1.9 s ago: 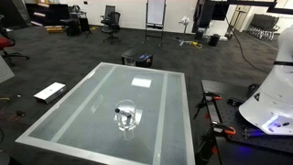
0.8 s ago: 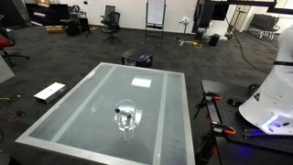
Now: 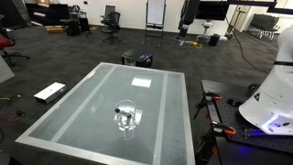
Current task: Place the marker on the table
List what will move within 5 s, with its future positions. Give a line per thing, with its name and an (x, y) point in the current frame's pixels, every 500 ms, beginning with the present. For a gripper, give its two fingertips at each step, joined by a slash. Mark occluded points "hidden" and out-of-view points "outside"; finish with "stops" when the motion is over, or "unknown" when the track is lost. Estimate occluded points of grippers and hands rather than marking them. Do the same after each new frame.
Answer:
gripper: (179, 30)/(181, 36) (157, 28)/(161, 34) (146, 35)/(158, 39) (137, 45)/(155, 50) (130, 62)/(148, 68) (125, 69)/(143, 74) (125, 71)/(144, 76) (125, 80)/(147, 85) (124, 91)/(143, 94) (116, 96)/(135, 100) (112, 102)/(130, 106)

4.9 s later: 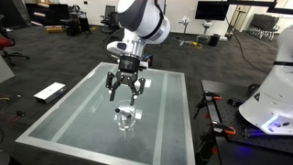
marker with black cap: (123, 113) (123, 113) (121, 113) (119, 112) (118, 112) (118, 108) (122, 97) (132, 83) (144, 73) (152, 75) (153, 83)
gripper: (113, 100)/(131, 105) (111, 106)/(129, 109) (111, 112)/(124, 115) (113, 114)/(117, 115) (112, 114)/(116, 115) (111, 110)/(116, 111) (115, 97)/(121, 98) (125, 76)/(130, 78) (135, 67)/(139, 69) (143, 69)/(145, 71) (151, 80)/(152, 81)

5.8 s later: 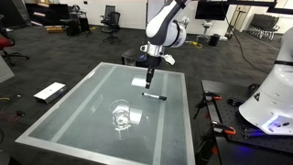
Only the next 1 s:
gripper: (148, 85)/(148, 88) (147, 80)/(146, 86) (145, 69)/(143, 75)

